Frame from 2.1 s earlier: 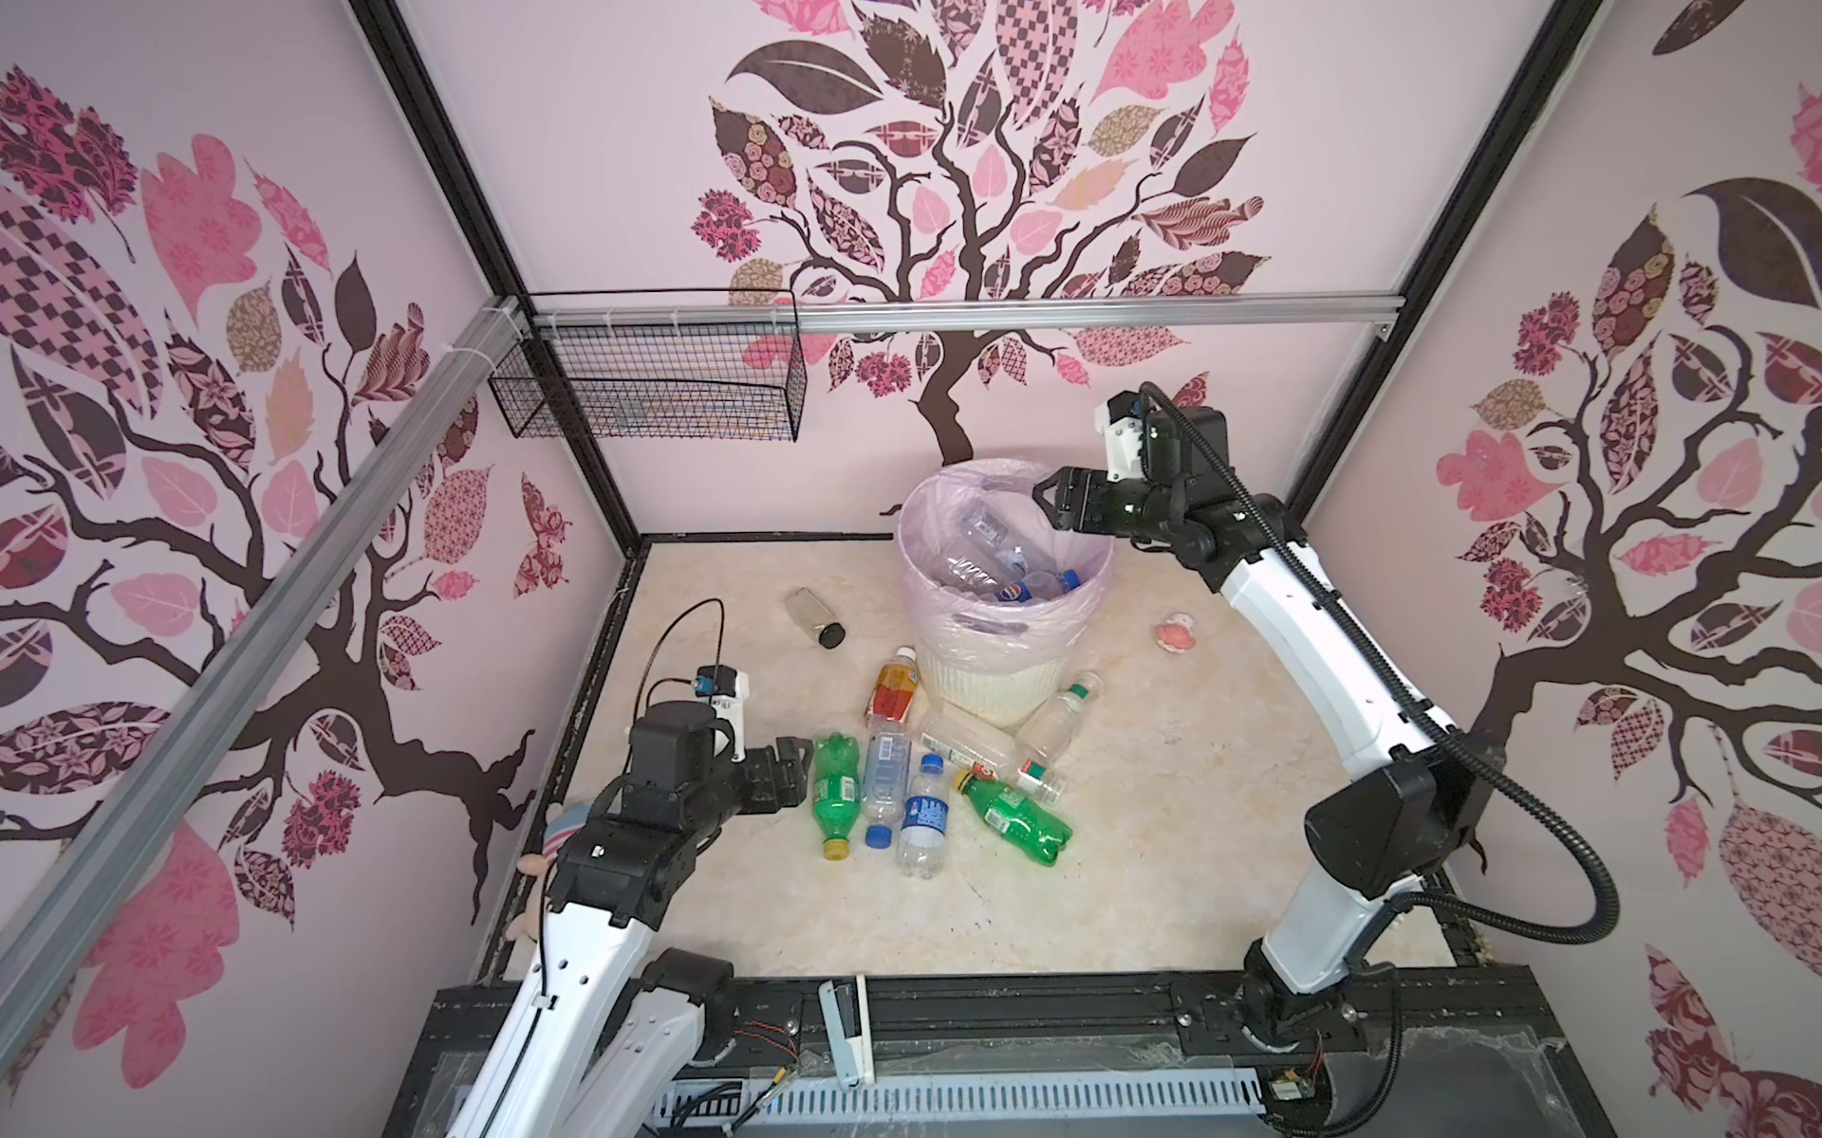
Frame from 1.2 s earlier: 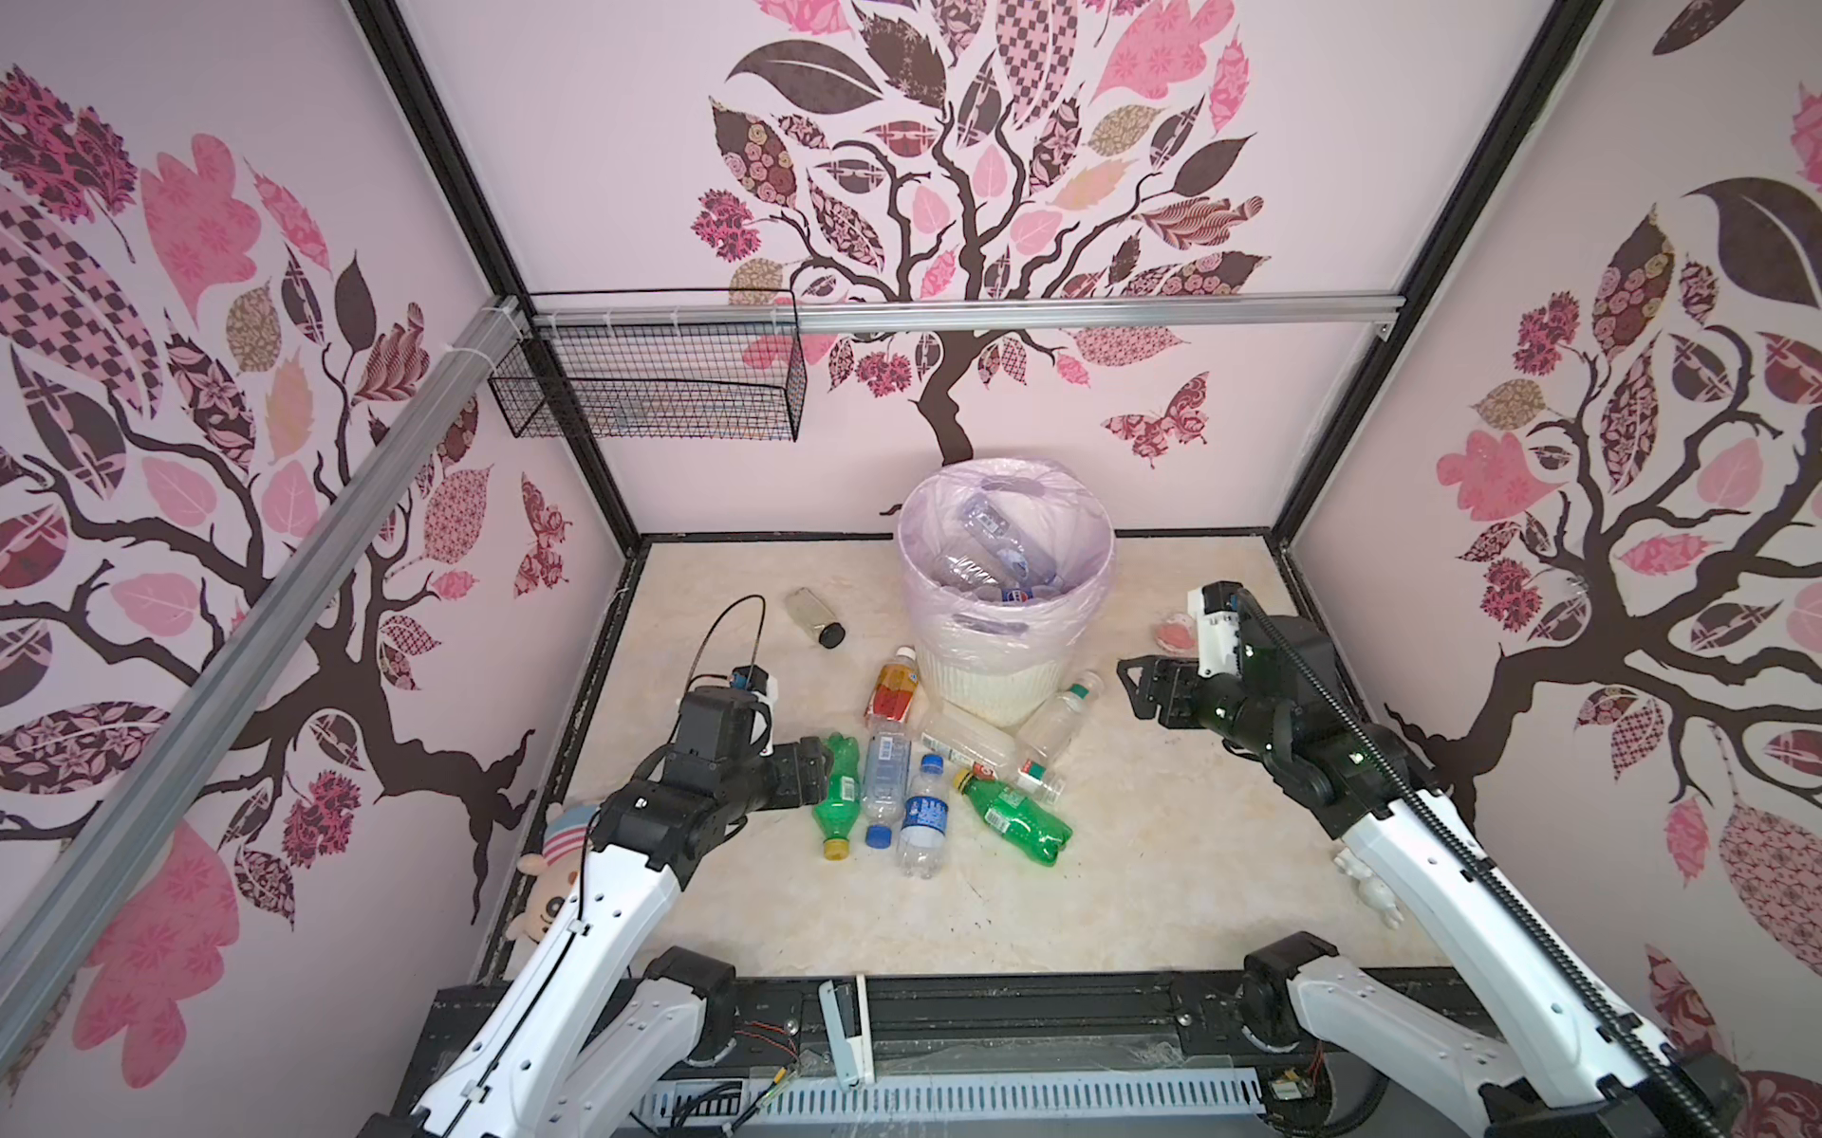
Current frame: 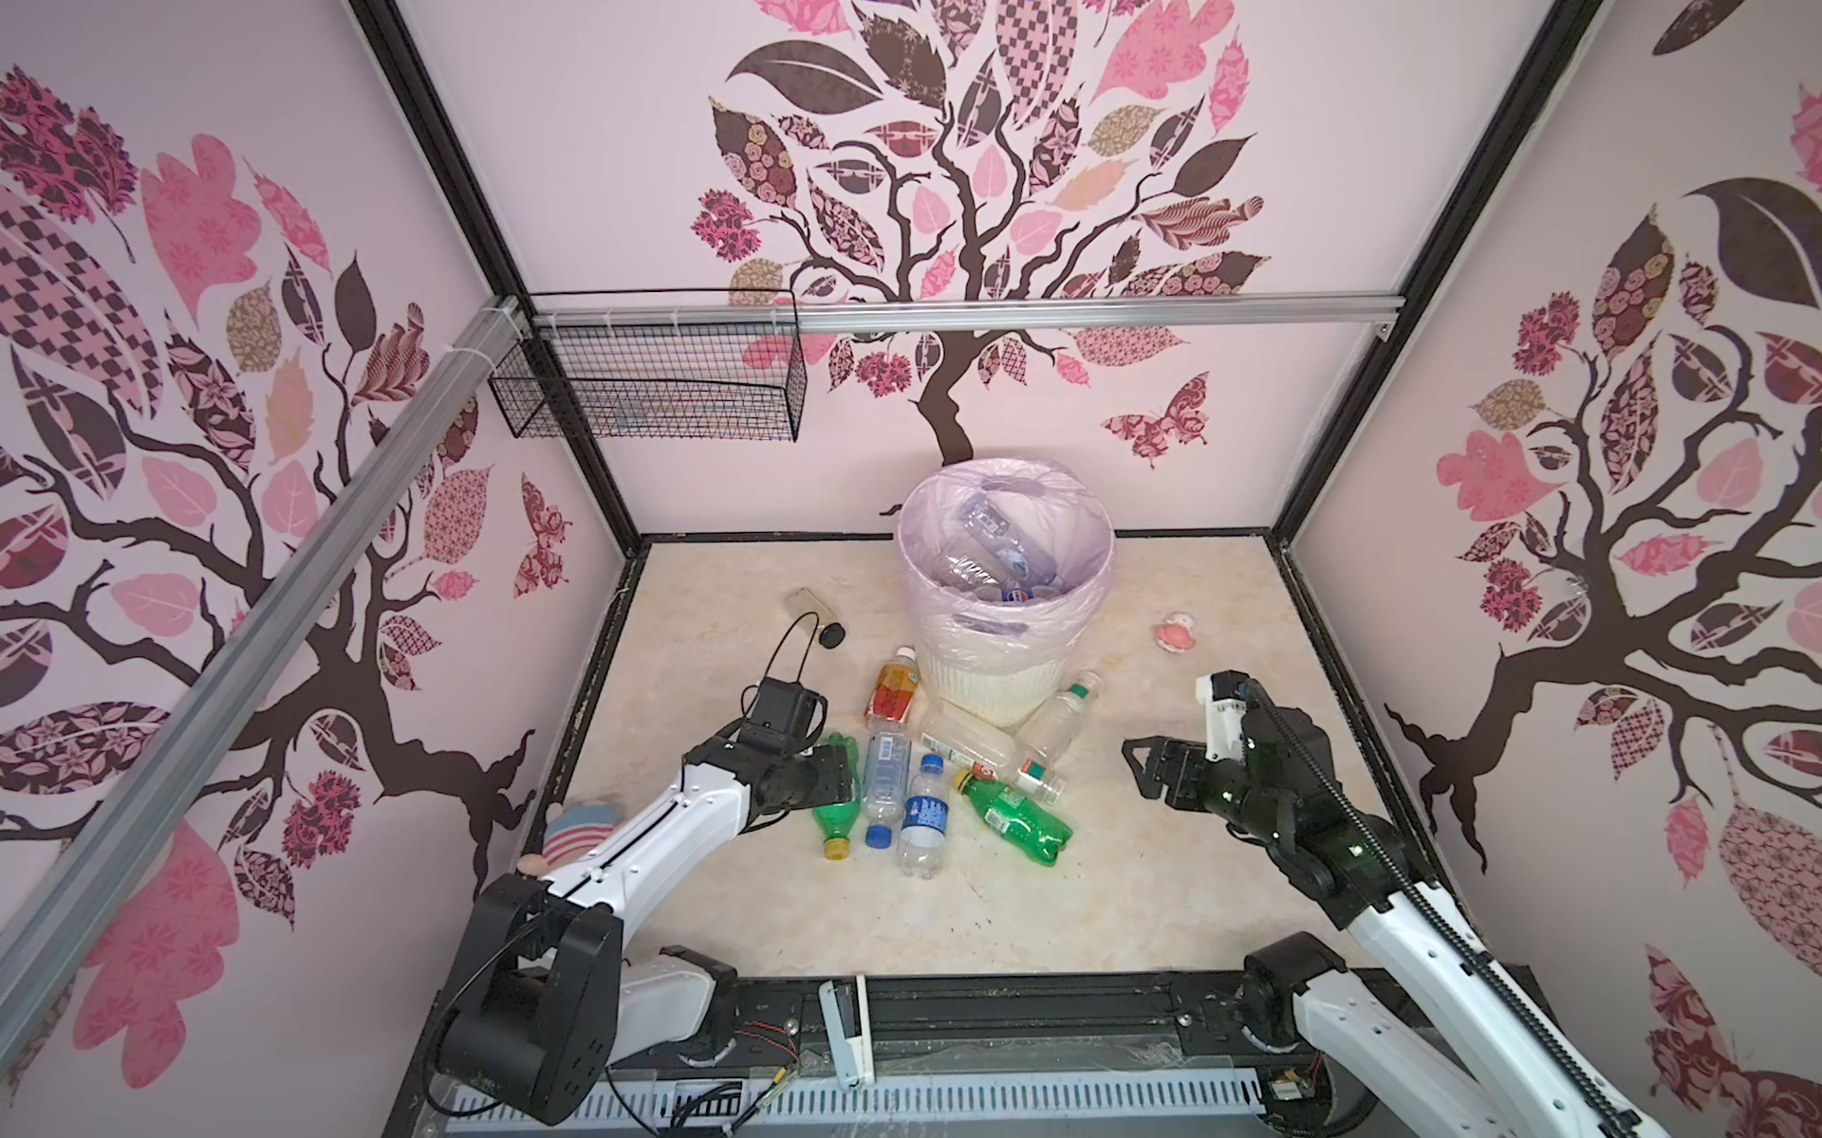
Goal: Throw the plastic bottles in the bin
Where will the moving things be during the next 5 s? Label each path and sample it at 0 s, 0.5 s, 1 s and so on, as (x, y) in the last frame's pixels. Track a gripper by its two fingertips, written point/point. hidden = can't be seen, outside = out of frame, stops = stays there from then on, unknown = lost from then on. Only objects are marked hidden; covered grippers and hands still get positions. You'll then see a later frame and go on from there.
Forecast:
green bottle with yellow cap: (834, 791) (828, 794) (825, 794) (817, 772) (835, 682) (863, 573) (900, 504) (926, 487) (938, 499) (942, 553) (942, 560)
robot's left gripper: (801, 785)/(848, 778) (806, 785)/(849, 780) (808, 783)/(848, 778) (796, 765)/(834, 762) (789, 662)/(829, 662) (832, 547)/(871, 548) (882, 485)/(918, 482) (906, 475)/(939, 469) (916, 468)/(951, 461) (914, 488)/(962, 479) (855, 505)/(917, 503)

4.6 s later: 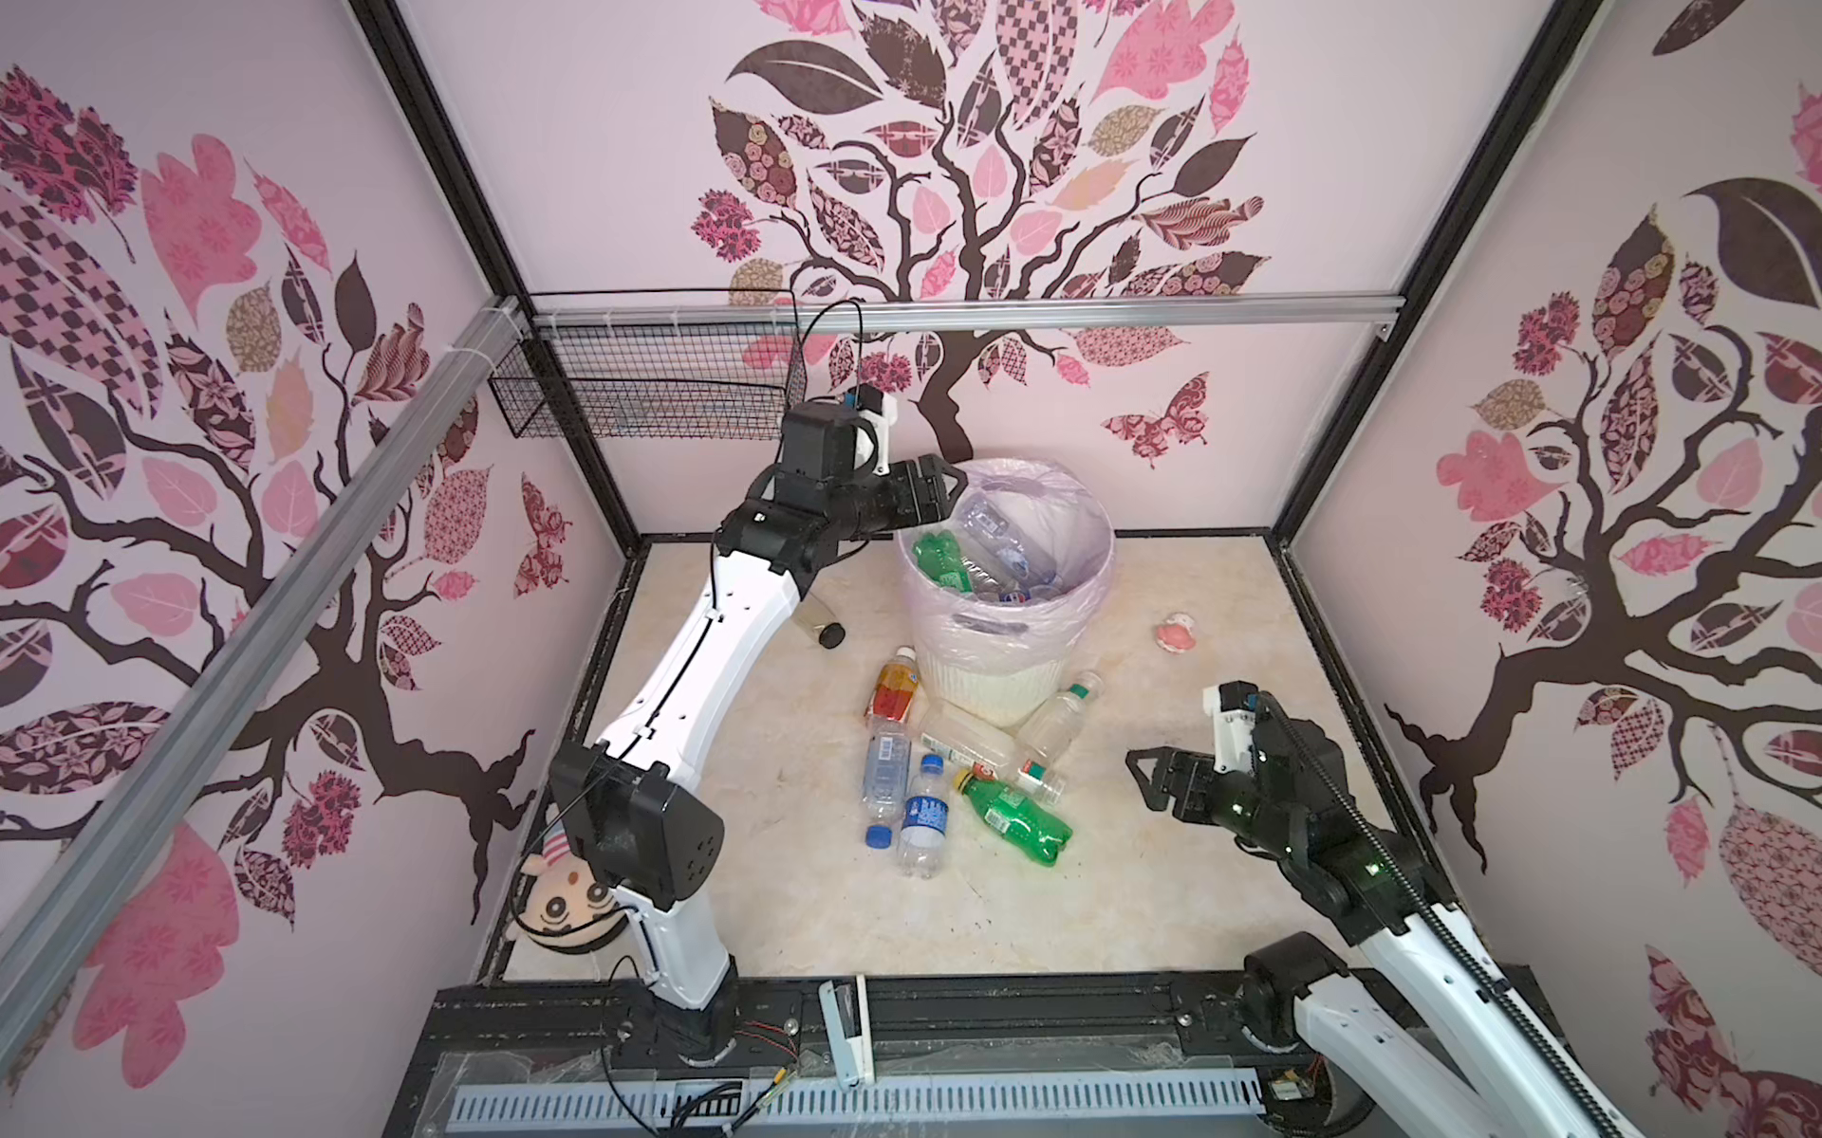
clear bottle with green neck band: (1053, 723) (1053, 723) (1053, 723) (1053, 723) (1053, 723) (1052, 723) (1057, 721) (1082, 722) (1093, 723) (1107, 717) (1156, 643)
robot's left gripper: (913, 488)/(961, 478) (818, 523)/(884, 522) (730, 695)/(805, 701) (727, 735)/(801, 738) (733, 752)/(804, 750) stops
robot's right gripper: (1128, 758)/(1177, 763) (1118, 767)/(1165, 771) (1109, 770)/(1156, 777) (1087, 739)/(1131, 755) (1059, 722)/(1101, 738) (1035, 718)/(1076, 733) (1031, 705)/(1073, 721) (1065, 726)/(1110, 736) (1068, 714)/(1118, 717) (1082, 715)/(1119, 718) (1138, 641)/(1176, 648)

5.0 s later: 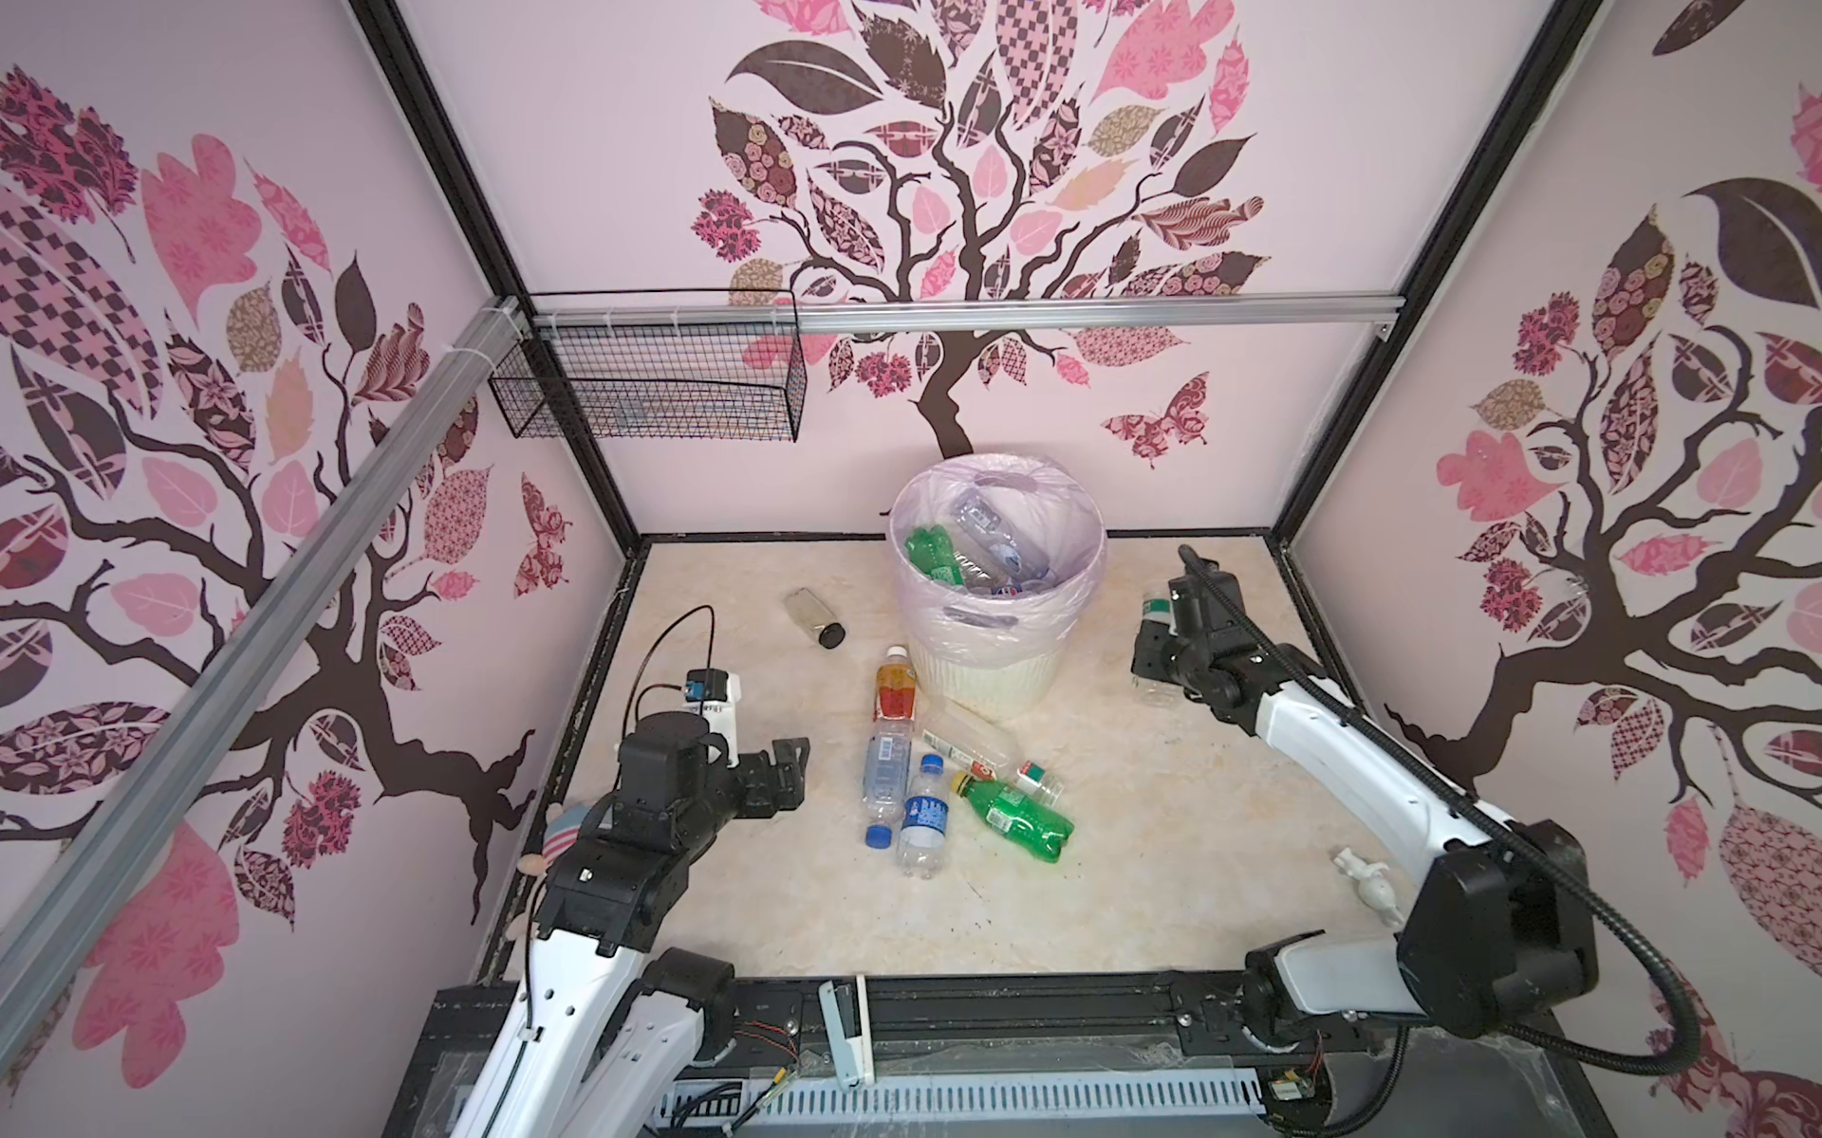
clear bottle with green neck band: (1156, 643) (1122, 531) (1082, 473) (1043, 513) (1032, 555) stops
robot's left gripper: (738, 747)/(807, 746) (740, 747)/(809, 747) (742, 748)/(810, 748) (741, 748)/(809, 748) (744, 749)/(812, 749) (762, 754)/(827, 756) (786, 765)/(847, 766) (833, 771)/(890, 776) (848, 774)/(898, 779) (863, 777)/(905, 782) (855, 780)/(888, 783)
robot's right gripper: (1138, 641)/(1176, 648) (1144, 483)/(1183, 489) (1059, 482)/(1091, 484) (1039, 500)/(1074, 502) (1035, 501)/(1084, 503) (1086, 592)/(1140, 587) (1111, 729)/(1165, 731) (1115, 746)/(1168, 749) stops

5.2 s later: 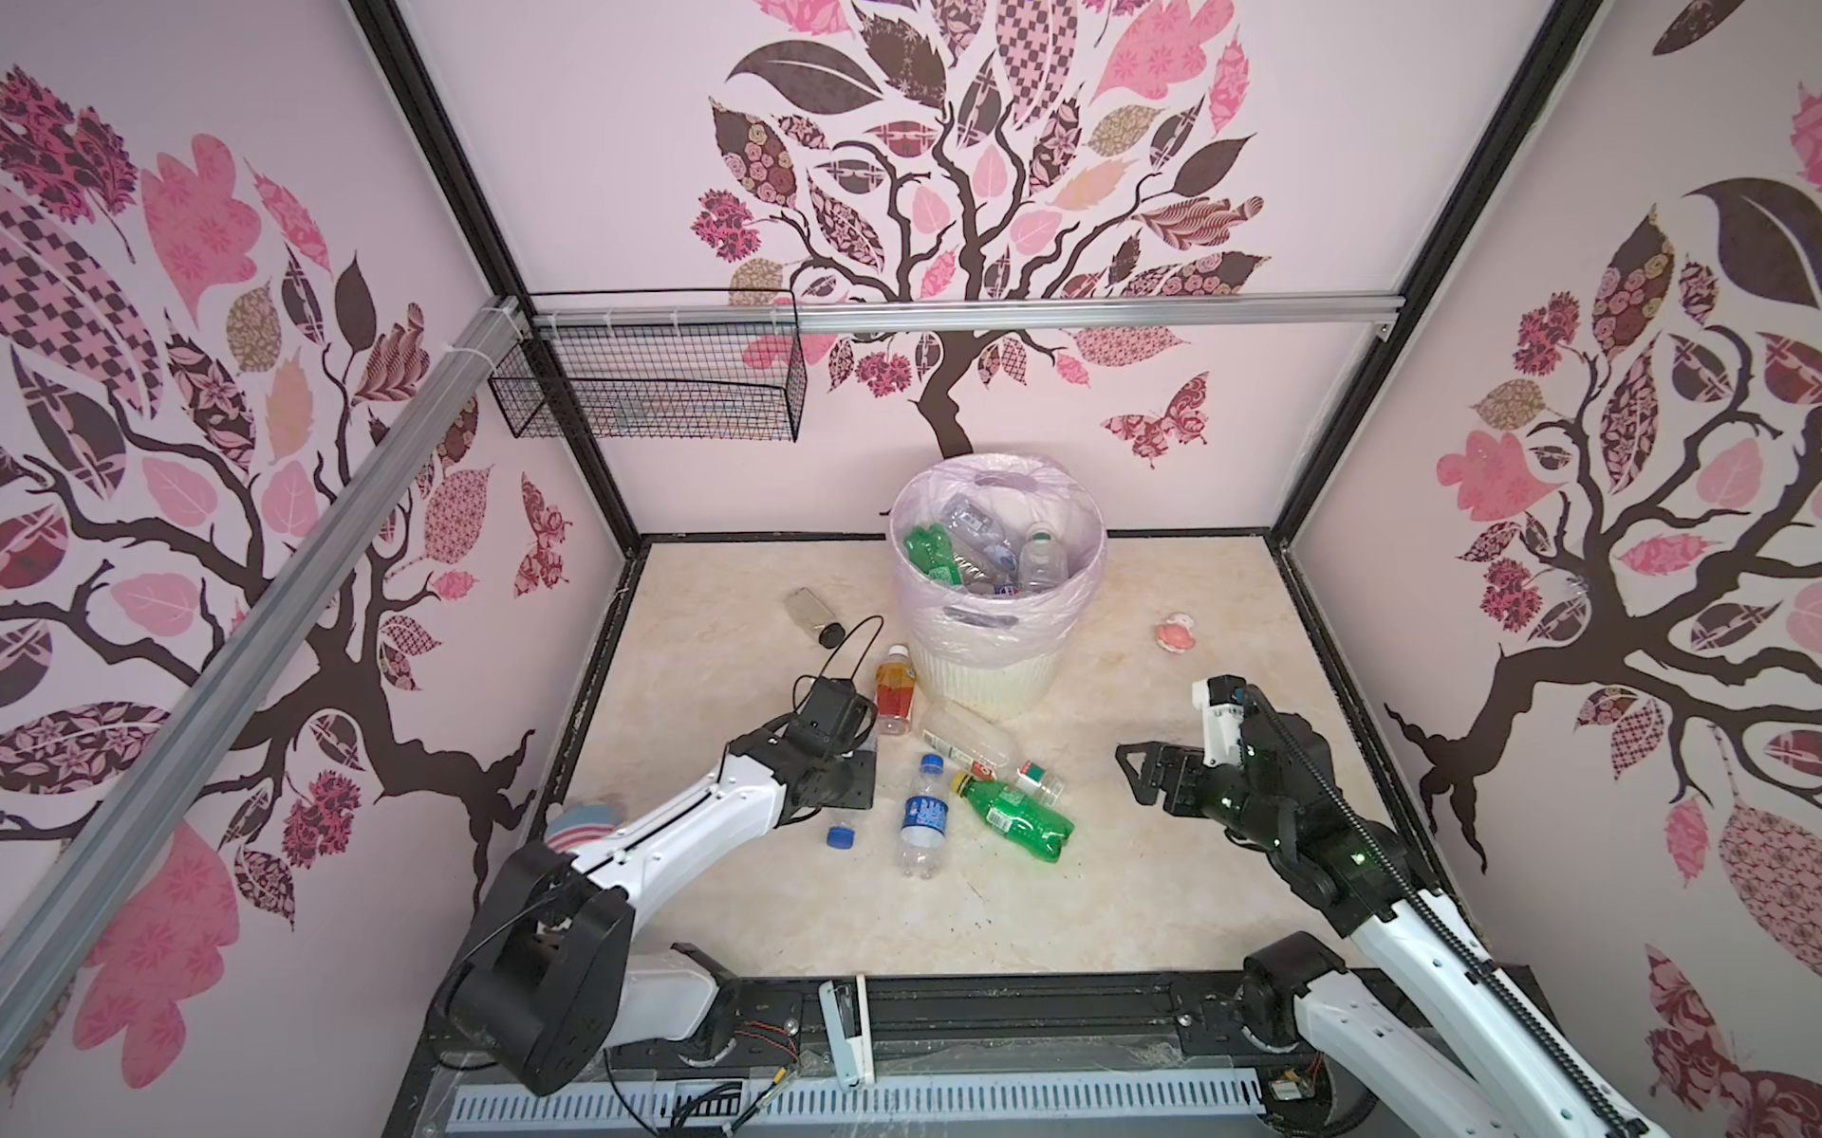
clear bottle with blue cap: (851, 777) (808, 686) (868, 534) (932, 474) (958, 484) (954, 500) (967, 523) (980, 546) (988, 560) stops
robot's left gripper: (837, 777)/(870, 781) (791, 684)/(827, 686) (850, 526)/(885, 529) (922, 475)/(951, 472) (940, 482)/(971, 479) (916, 477)/(965, 474) (877, 503)/(937, 504) (750, 630)/(826, 640) (714, 718)/(792, 727) (713, 735)/(791, 740) (718, 741)/(795, 744)
robot's right gripper: (1118, 751)/(1171, 755) (1117, 752)/(1170, 755) (1115, 755)/(1167, 758) (1116, 757)/(1167, 760) (1117, 761)/(1168, 763) (1110, 766)/(1158, 769) (1093, 782)/(1137, 784) (1070, 799)/(1111, 796) (1025, 812)/(1067, 792) (1008, 842)/(1045, 817) (998, 841)/(1033, 817)

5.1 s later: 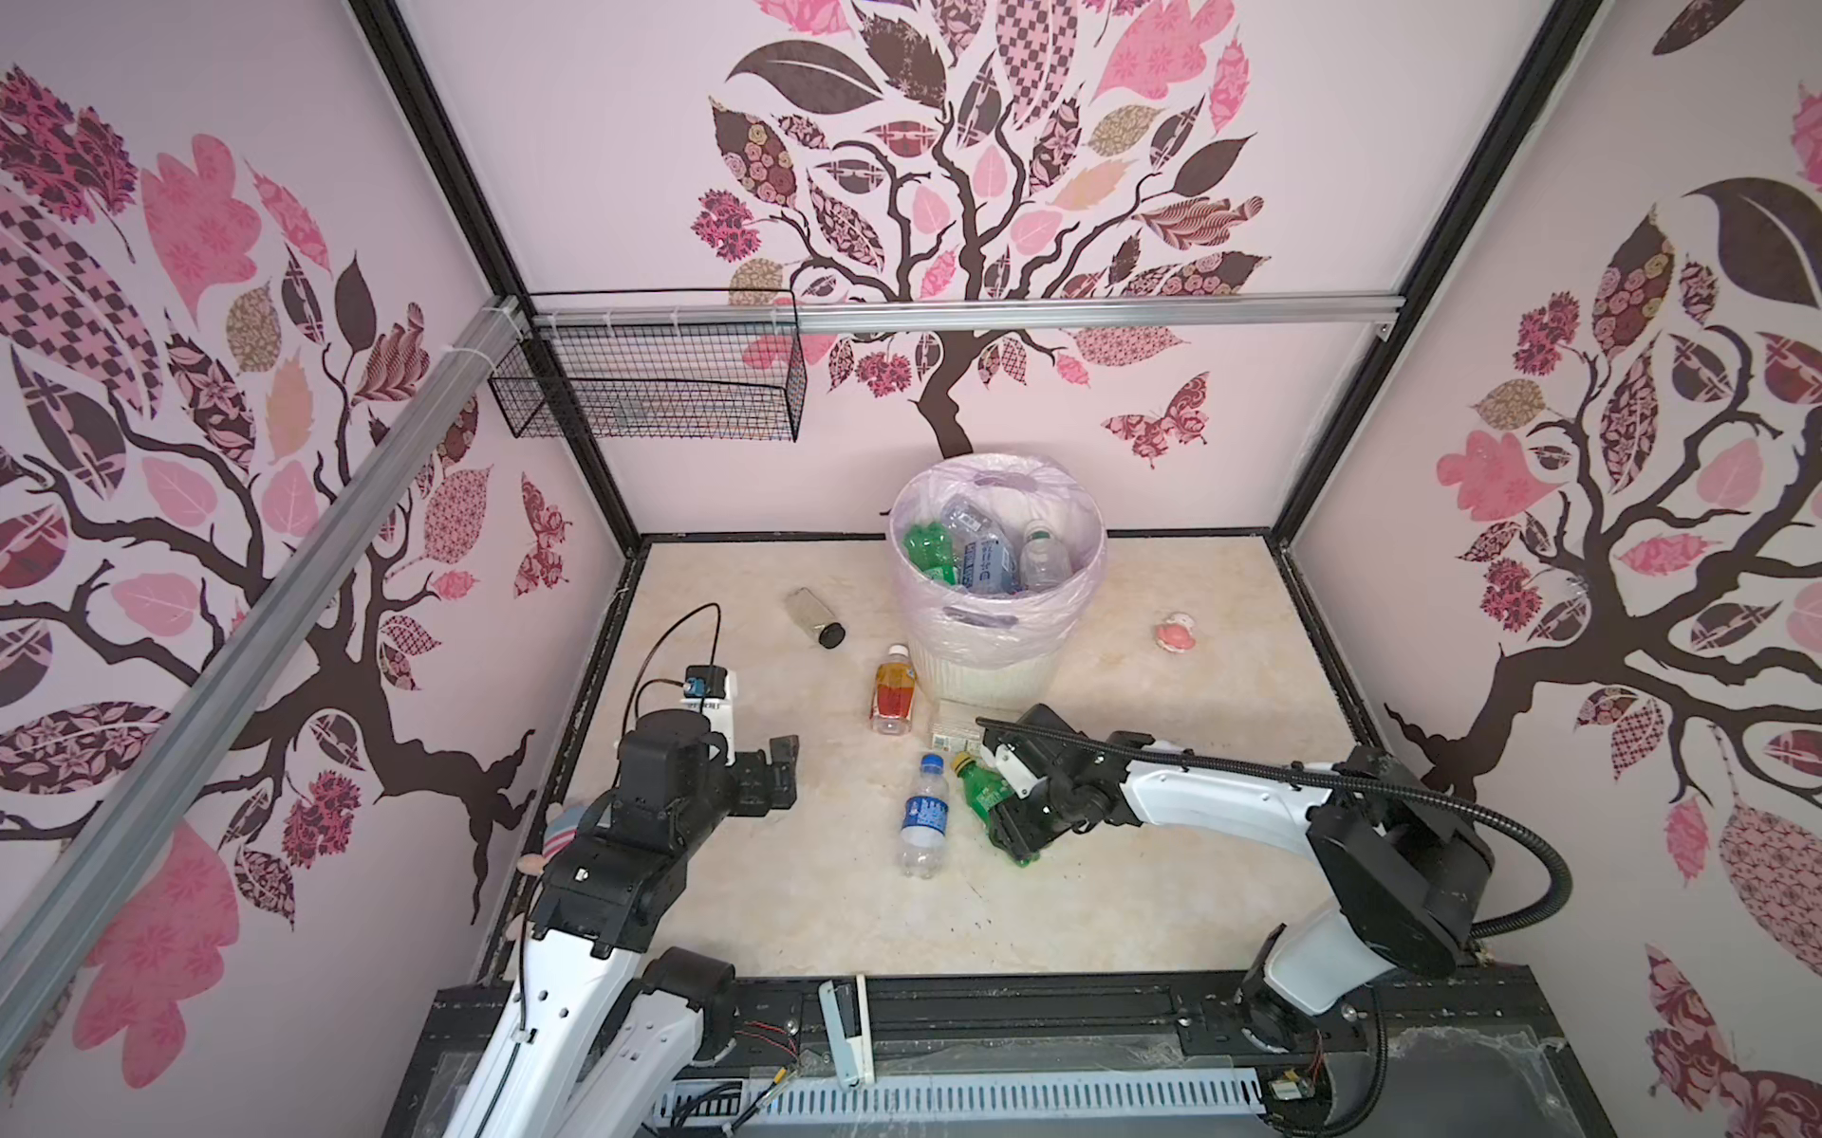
green bottle with yellow cap: (996, 808) (993, 791) (988, 679) (994, 534) (1010, 491) (1027, 507) (1022, 526) stops
robot's left gripper: (719, 740)/(795, 743) (718, 738)/(795, 742) (718, 739)/(794, 741) (718, 739)/(794, 741) (720, 739)/(795, 742) (724, 739)/(798, 741) (740, 741)/(812, 746) (794, 752)/(857, 759) (841, 776)/(896, 783) (874, 798)/(931, 810) (892, 817)/(944, 829)
robot's right gripper: (994, 840)/(1026, 818) (993, 827)/(1021, 801) (973, 747)/(995, 713) (995, 531)/(1032, 516) (999, 517)/(1039, 506) (1016, 533)/(1061, 521) (1020, 519)/(1084, 504) (1094, 599)/(1164, 587) (1110, 709)/(1174, 706) (1122, 726)/(1186, 727) (1127, 737)/(1190, 739)

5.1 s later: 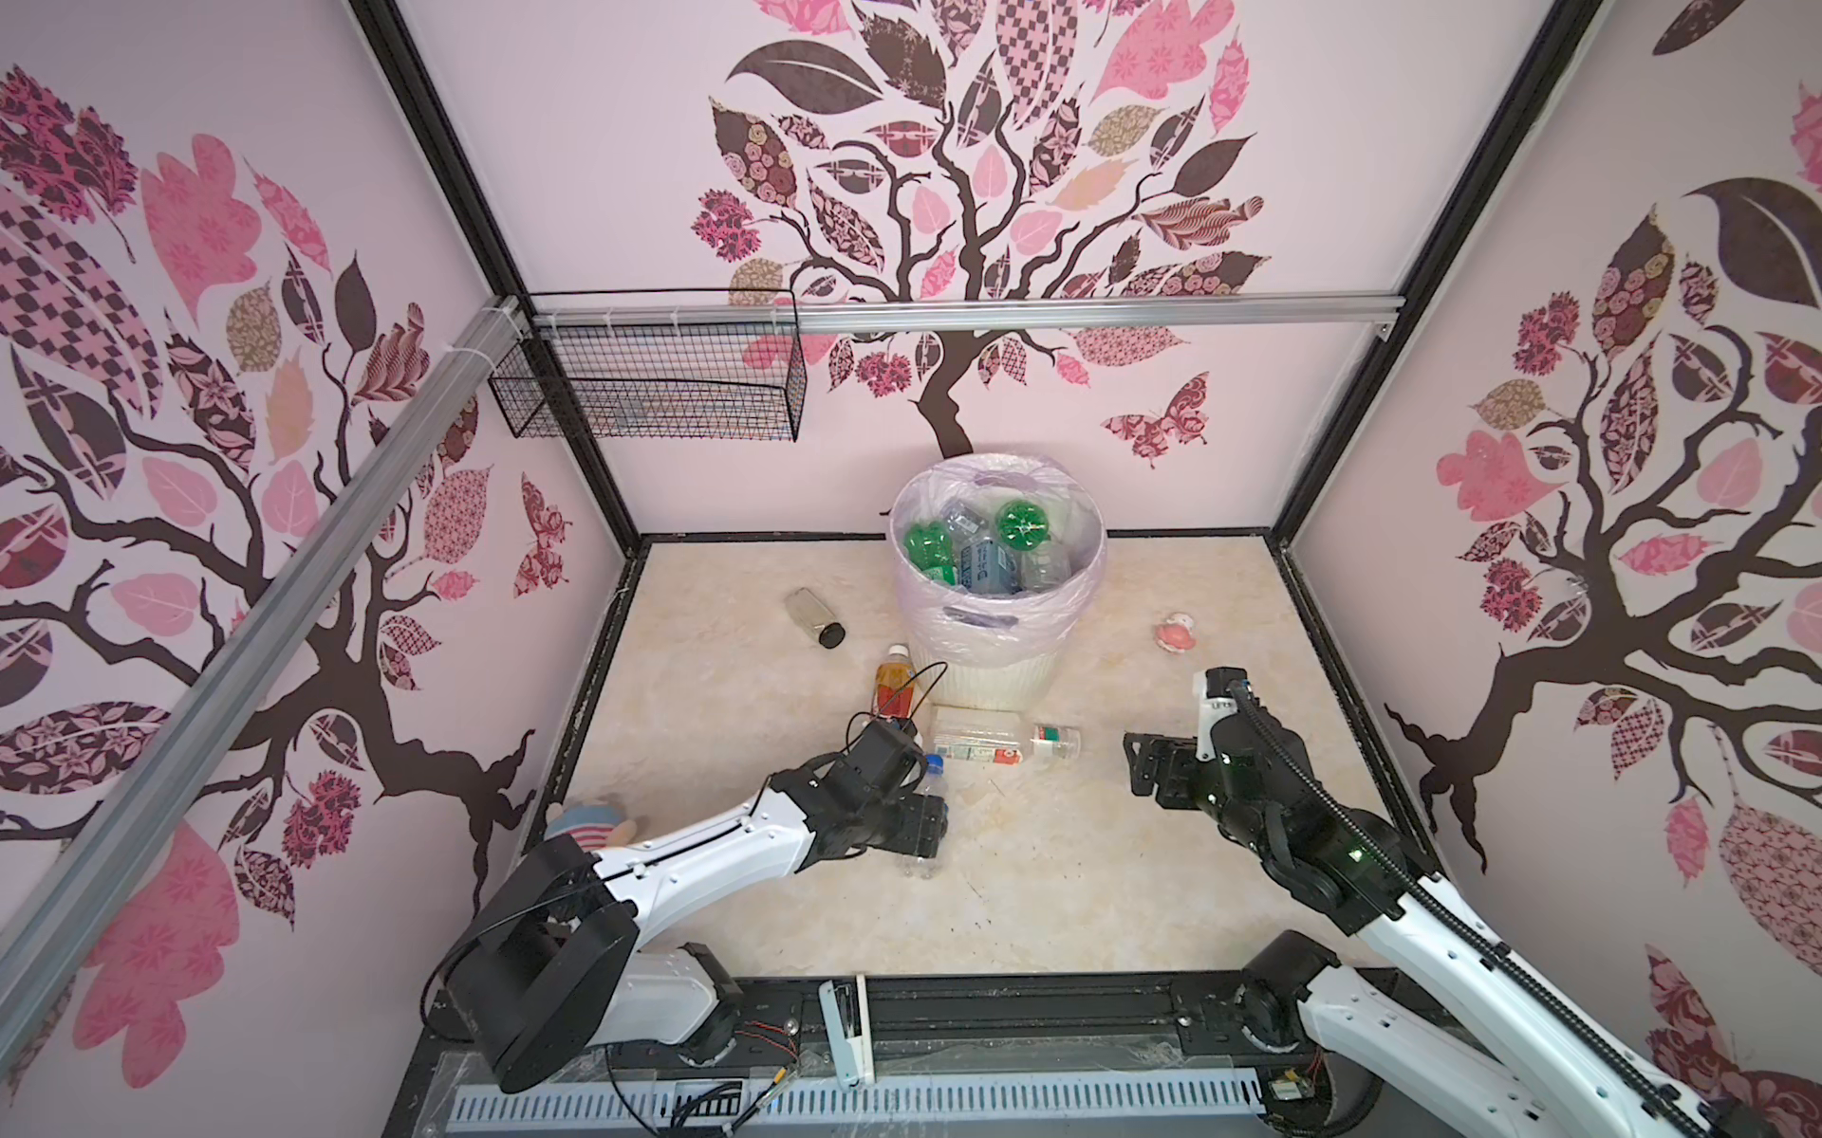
water bottle with blue label: (925, 817) (920, 817) (905, 726) (891, 636) (914, 587) (962, 565) (995, 551) stops
robot's left gripper: (893, 819)/(944, 829) (904, 828)/(940, 836) (871, 811)/(905, 819) (829, 672)/(874, 681) (909, 528)/(952, 545) (920, 499)/(961, 512) (890, 506)/(942, 517) (818, 537)/(881, 549) (769, 702)/(833, 714) (762, 733)/(825, 743) (765, 748)/(826, 754)
robot's right gripper: (1127, 738)/(1191, 740) (1129, 741)/(1192, 743) (1130, 744)/(1192, 746) (1121, 749)/(1182, 749) (1110, 759)/(1168, 757) (1106, 763)/(1163, 760) (1097, 770)/(1152, 767) (1073, 768)/(1122, 765) (1059, 766)/(1099, 763) (1054, 736)/(1086, 734) (1046, 758)/(1070, 755)

